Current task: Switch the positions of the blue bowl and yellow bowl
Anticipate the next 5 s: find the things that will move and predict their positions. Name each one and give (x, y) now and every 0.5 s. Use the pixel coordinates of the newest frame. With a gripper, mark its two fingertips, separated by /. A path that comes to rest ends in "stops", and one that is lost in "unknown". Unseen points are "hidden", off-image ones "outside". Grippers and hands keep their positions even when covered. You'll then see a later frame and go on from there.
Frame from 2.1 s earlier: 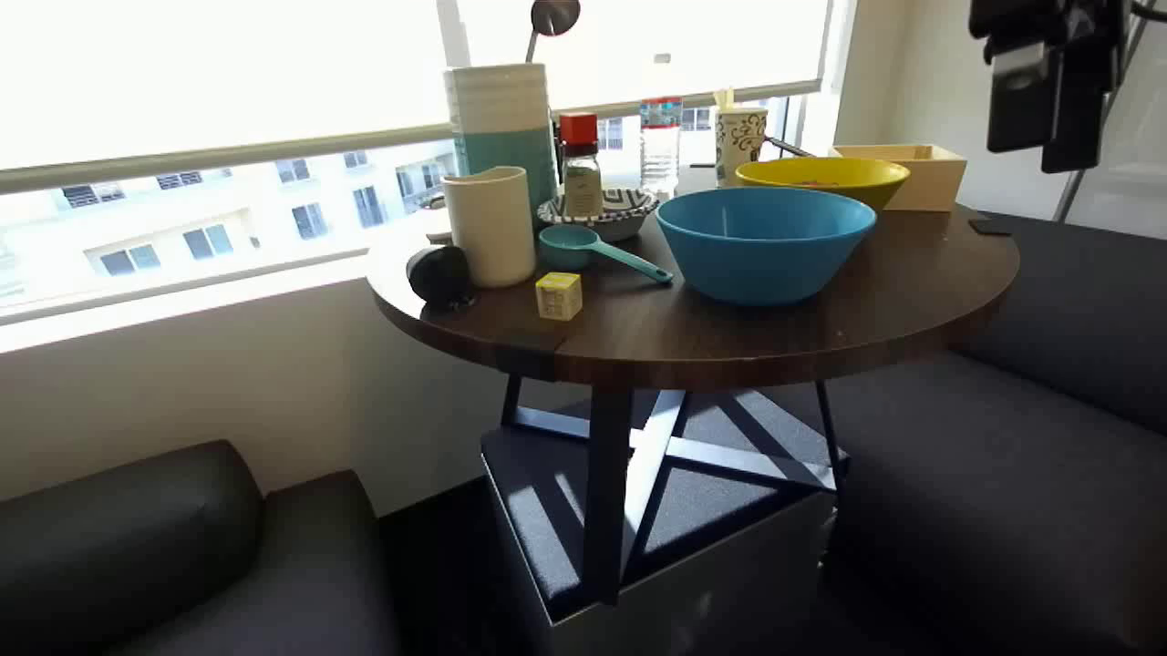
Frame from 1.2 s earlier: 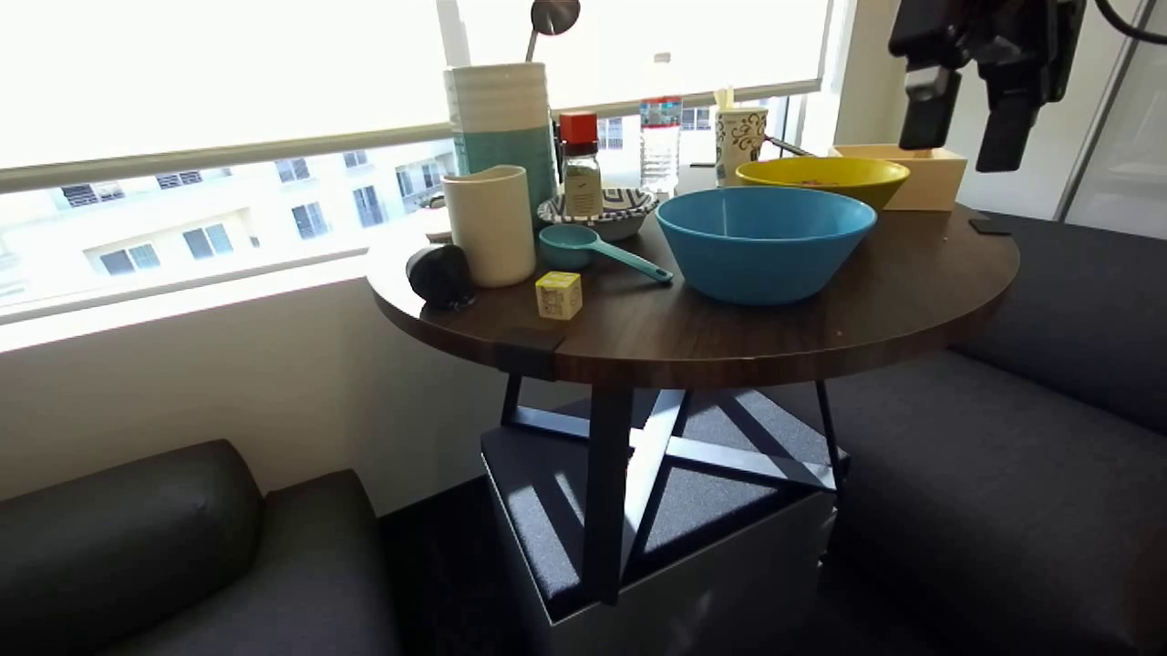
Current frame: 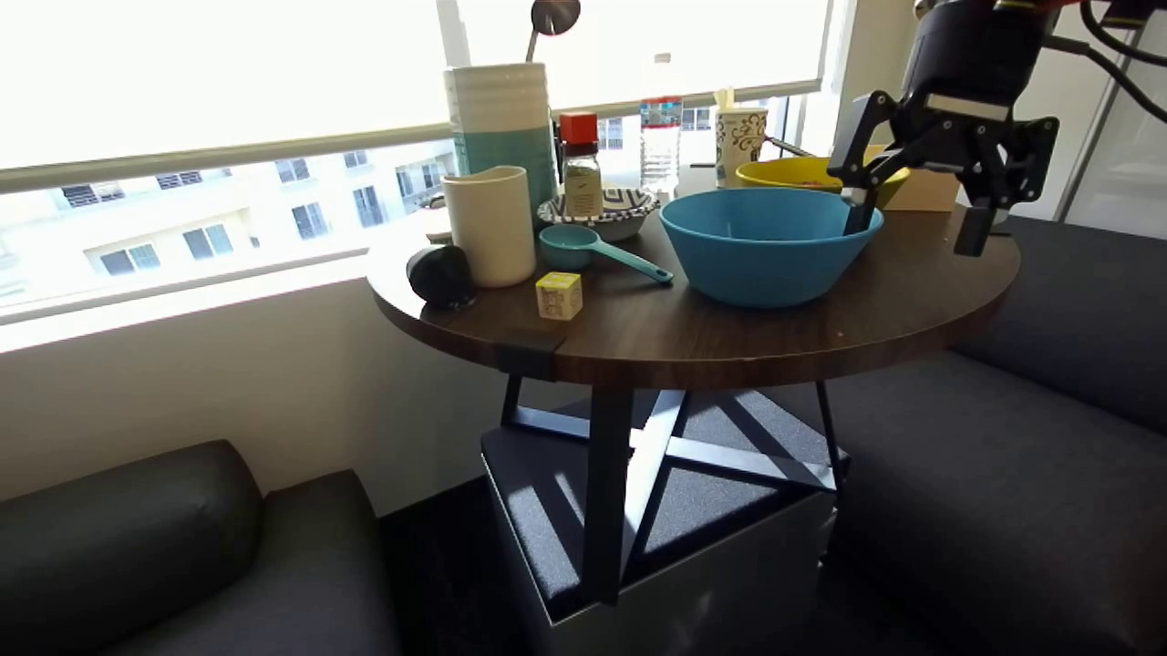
blue bowl: (771, 246) (802, 247) (833, 247) (864, 247) (882, 246) stops
gripper: (962, 256)/(859, 243) (986, 259)/(873, 245) (1046, 249)/(919, 239) (1083, 248)/(952, 244) (1086, 240)/(956, 236) (1088, 192)/(960, 199) (1037, 138)/(930, 154) (969, 32)/(889, 47) (862, 75)/(812, 75) (794, 156)/(749, 154) (777, 200)/(735, 201)

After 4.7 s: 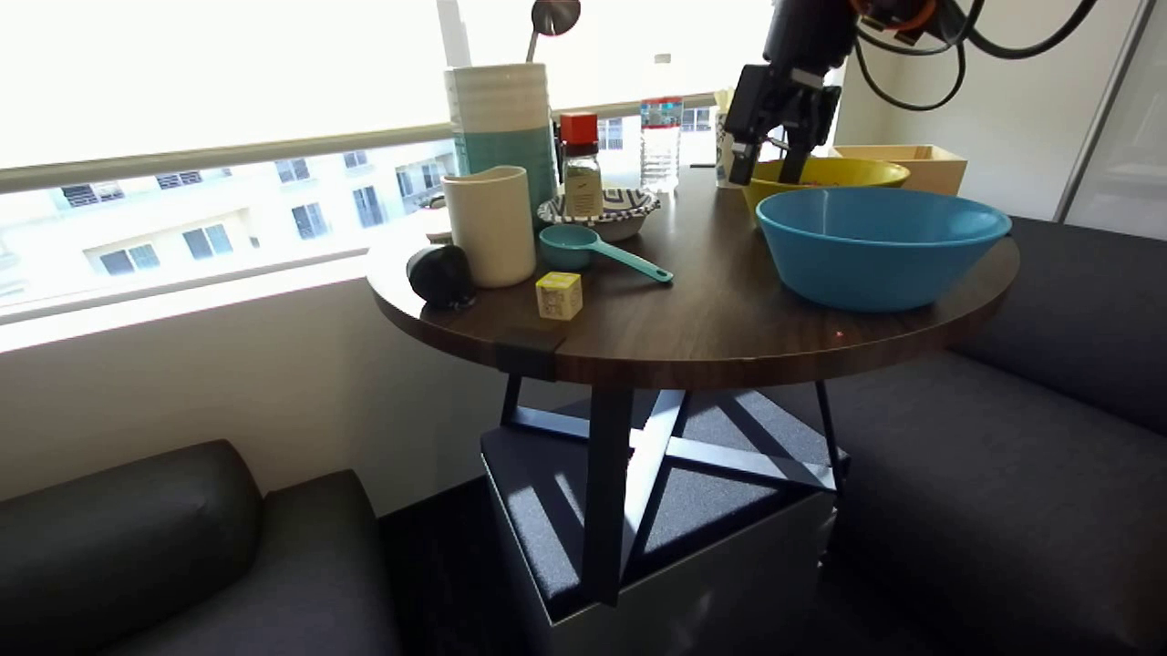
yellow bowl with colorful pieces: (822, 195) (812, 197) (768, 204) stops
gripper: (786, 185)/(741, 185) (768, 207)/(729, 208) (761, 220)/(727, 217) (762, 209)/(728, 210) (799, 161)/(758, 164) (885, 169)/(828, 176) (977, 172)/(902, 188) (1020, 185)/(938, 197) (1022, 196)/(942, 207) (1016, 206)/(938, 217) (993, 202)/(923, 215)

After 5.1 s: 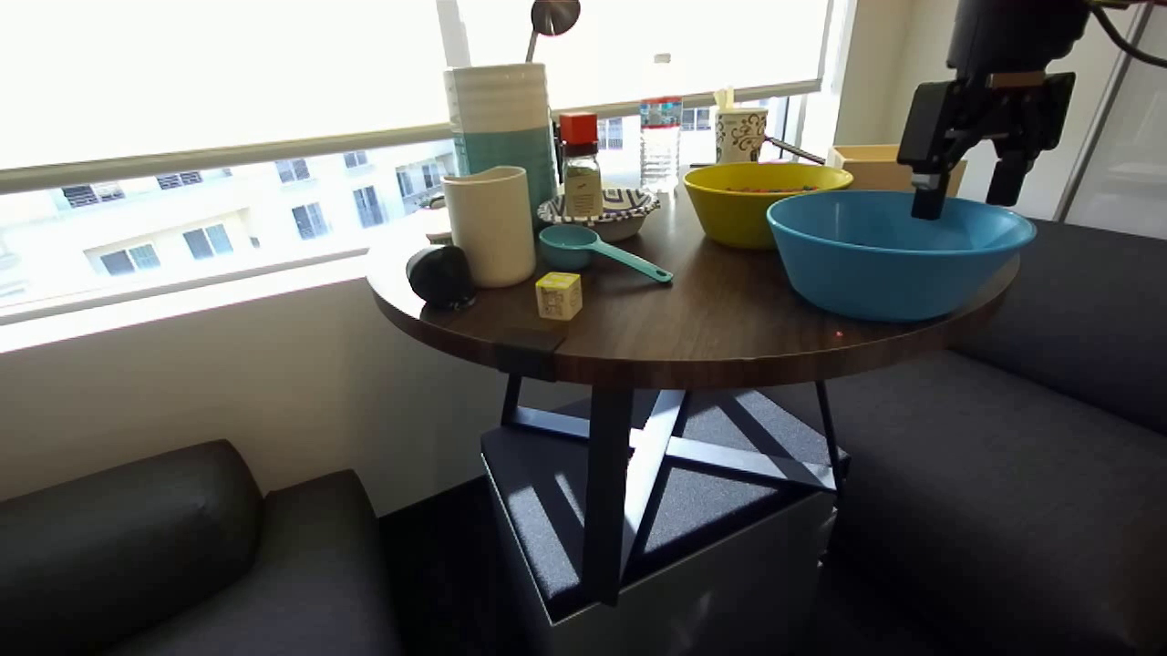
blue bowl: (899, 253) (923, 246) (949, 239) (960, 233) stops
gripper: (997, 205)/(926, 219) (1019, 210)/(940, 222) (1041, 195)/(951, 206) (1045, 193)/(950, 205) (1044, 186)/(947, 198) (1042, 141)/(943, 165) (982, 45)/(892, 77) (875, 47)/(813, 70) (782, 126)/(746, 137) (755, 185)/(737, 184) (750, 212)/(744, 211)

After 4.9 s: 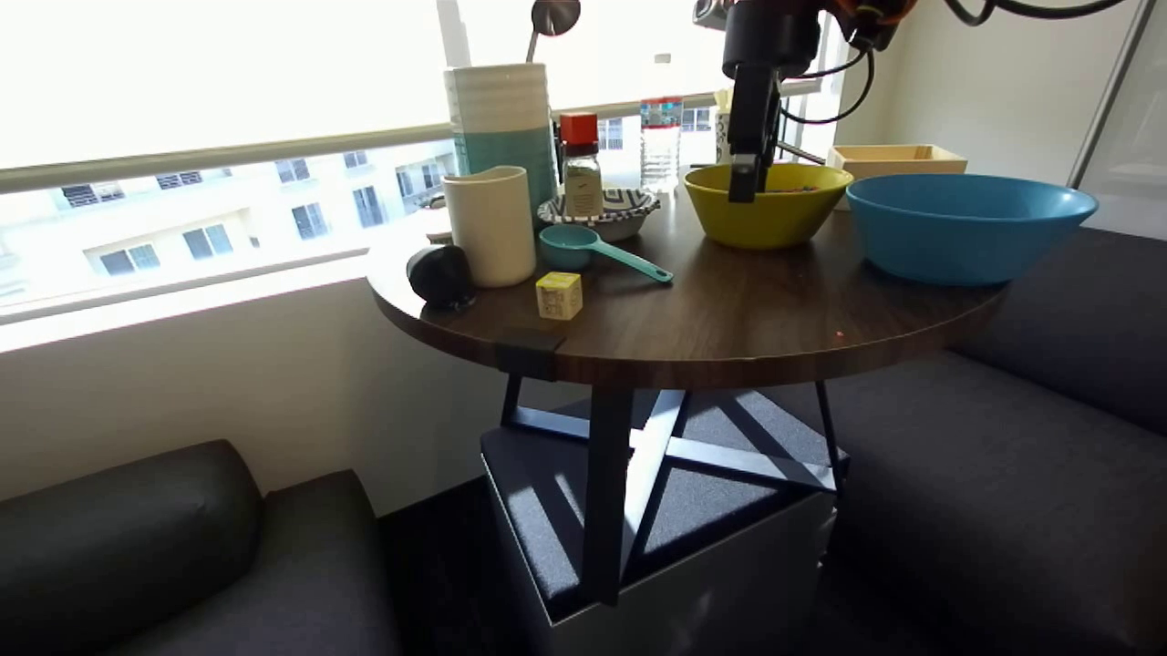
yellow bowl with colorful pieces: (768, 204) (758, 210) (749, 216) (749, 225) (749, 233) (759, 241) stops
gripper: (753, 206)/(742, 205) (749, 222)/(752, 220) (746, 235)/(757, 231) (761, 251)/(779, 246) (767, 267)/(786, 265) (788, 267)/(810, 266) (785, 218)/(795, 217) (845, 129)/(824, 118) (922, 127)/(869, 110) (937, 155)/(861, 135) (940, 181)/(855, 156)

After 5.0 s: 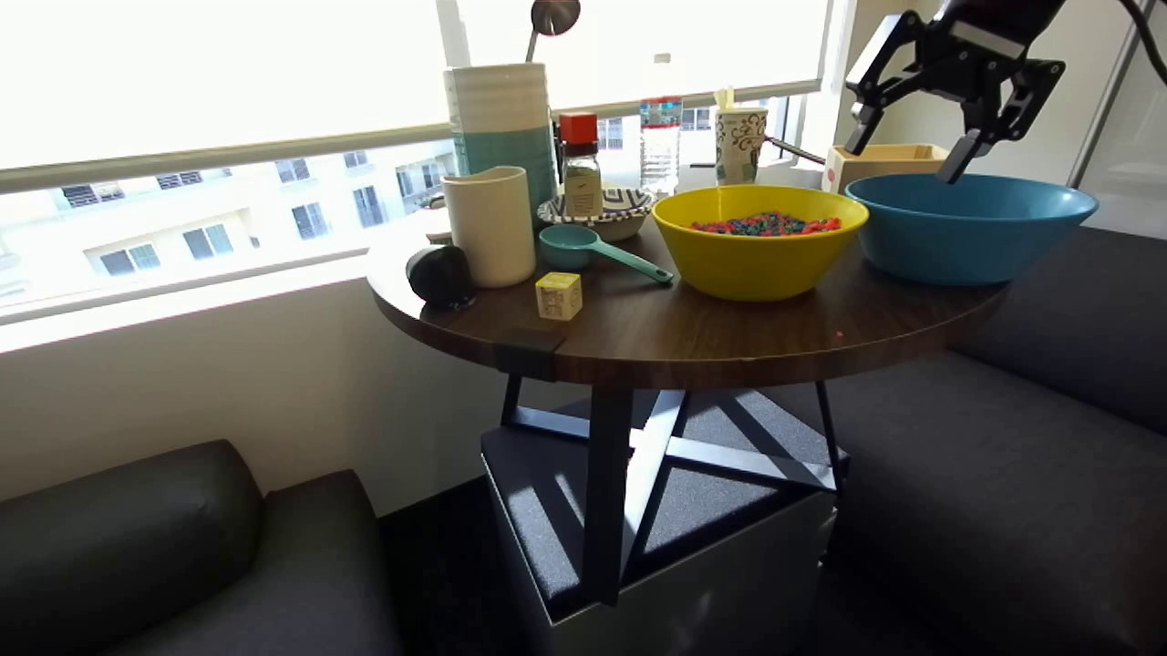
blue bowl: (966, 228) (966, 228) (966, 228) (966, 228) (966, 228) (966, 228) (959, 225) (936, 218) (904, 212) (872, 206) (849, 201)
gripper: (940, 181)/(855, 156) (938, 185)/(849, 159) (958, 197)/(865, 180) (959, 126)/(882, 138) (945, 133)/(877, 148) (932, 160)/(878, 184) (920, 158)/(873, 187) (889, 158)/(844, 187) (863, 146)/(819, 175) (837, 145)/(794, 172) (812, 140)/(768, 166)

